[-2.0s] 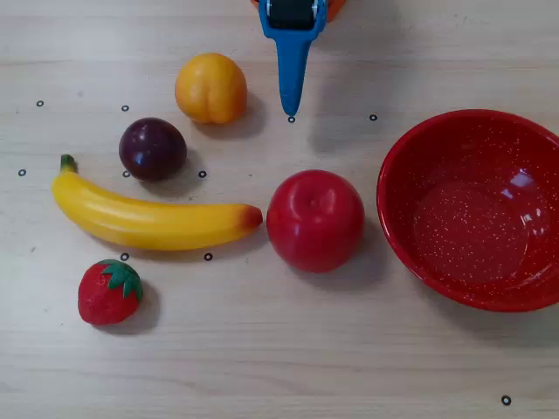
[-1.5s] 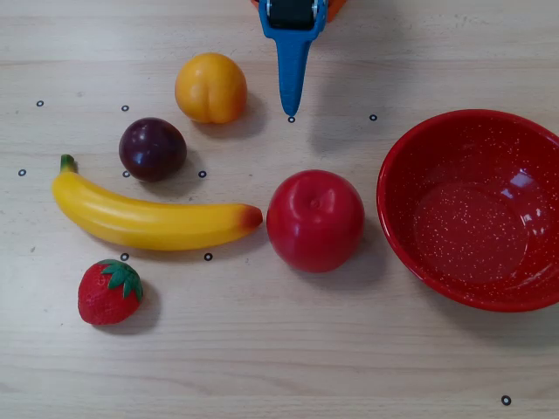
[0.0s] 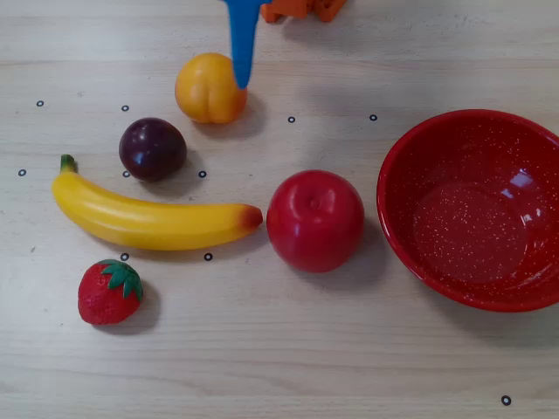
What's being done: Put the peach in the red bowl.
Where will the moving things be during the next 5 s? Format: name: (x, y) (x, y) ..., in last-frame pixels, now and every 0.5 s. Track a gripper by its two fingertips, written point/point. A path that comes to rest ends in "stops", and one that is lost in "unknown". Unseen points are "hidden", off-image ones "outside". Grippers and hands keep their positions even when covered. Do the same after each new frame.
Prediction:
yellow-orange peach: (211, 88) (211, 88) (211, 88) (211, 88) (211, 88) (211, 88) (211, 88) (211, 87) (210, 92) (208, 92) (212, 65)
blue robot gripper: (242, 86)/(244, 81) (205, 118)/(211, 99) (214, 127)/(219, 70) (211, 135)/(217, 65) (213, 143)/(219, 68) (215, 145)/(220, 69) (214, 144)/(219, 70) (211, 139)/(217, 70) (207, 135)/(215, 72) (206, 134)/(214, 72) (211, 113)/(217, 48)

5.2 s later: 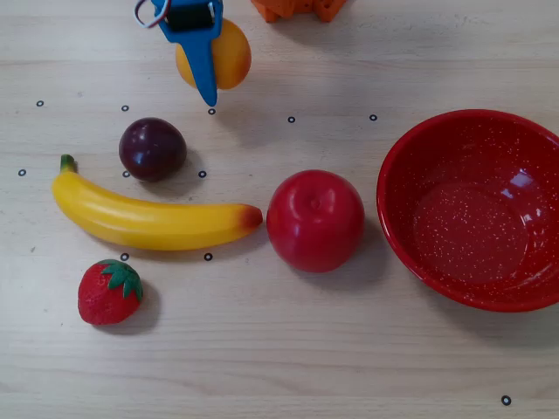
yellow-orange peach: (213, 54) (236, 49) (342, 95) (448, 141) (488, 187) (488, 228) (501, 249) (505, 252) stops
blue robot gripper: (212, 104)/(218, 38) (233, 104)/(238, 33) (355, 148)/(327, 83) (478, 191)/(415, 134) (536, 234)/(451, 171) (544, 261)/(453, 191) (528, 230)/(462, 178) (394, 115)/(388, 108) (309, 93)/(308, 88) (296, 108)/(296, 102) (299, 116)/(298, 111)

